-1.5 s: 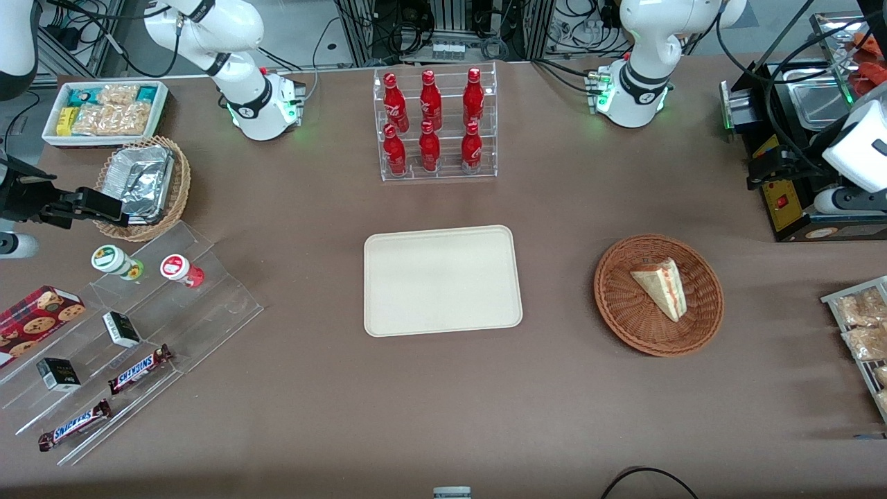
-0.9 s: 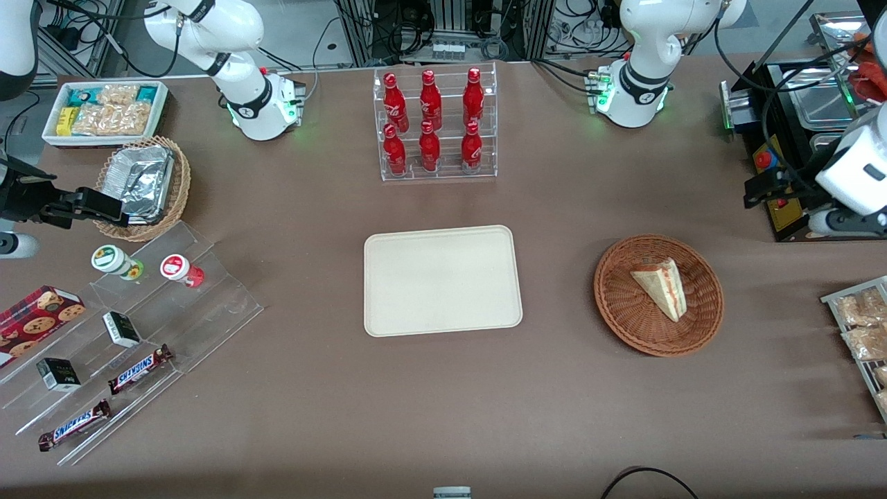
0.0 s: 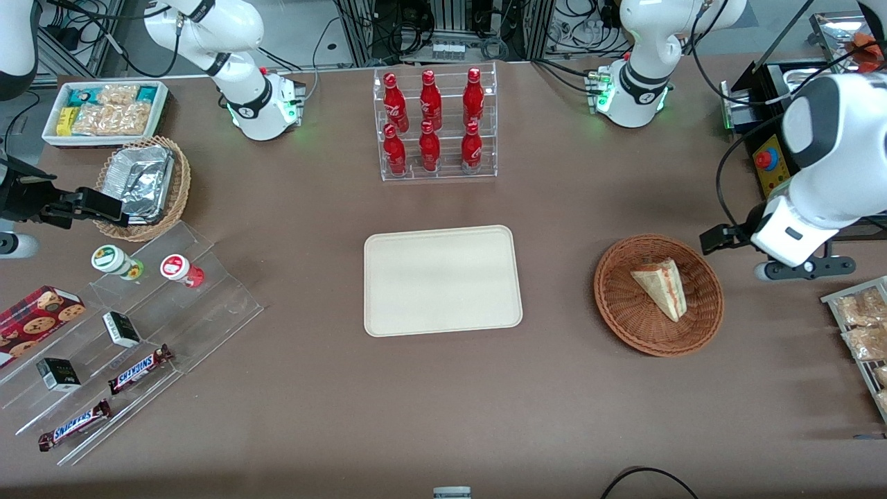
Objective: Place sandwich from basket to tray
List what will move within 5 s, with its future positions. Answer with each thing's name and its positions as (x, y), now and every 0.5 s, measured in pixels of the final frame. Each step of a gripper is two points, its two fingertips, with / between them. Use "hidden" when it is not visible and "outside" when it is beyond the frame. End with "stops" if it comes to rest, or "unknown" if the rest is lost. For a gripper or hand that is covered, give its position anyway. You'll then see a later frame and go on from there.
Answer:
triangular sandwich: (663, 287) (663, 287) (663, 287) (663, 287) (663, 287) (663, 287) (662, 285) (661, 282) (606, 280) (543, 281) (486, 295)
gripper: (705, 251)/(753, 246) (684, 261)/(725, 249) (668, 261)/(706, 246) (661, 269)/(694, 250) (651, 279)/(682, 260) (650, 281)/(681, 262) (656, 277)/(669, 269) (661, 268)/(668, 265) (610, 252)/(616, 251) (541, 255)/(548, 254) (484, 275)/(490, 274)

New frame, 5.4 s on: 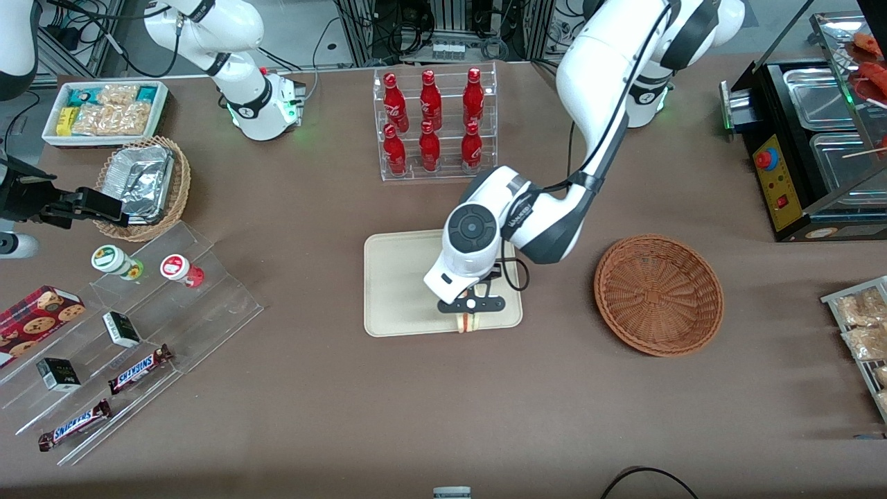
triangular sandwich: (464, 304) (457, 293) (450, 283) stops
gripper: (465, 281)/(471, 281) (455, 272)/(461, 271) (446, 262)/(452, 261) (446, 262)/(452, 261) (430, 262)/(459, 258) (417, 259)/(457, 259) (462, 264)/(505, 271) (537, 275)/(582, 286) (582, 250)/(631, 265) (605, 217)/(658, 231) (647, 213)/(700, 225)

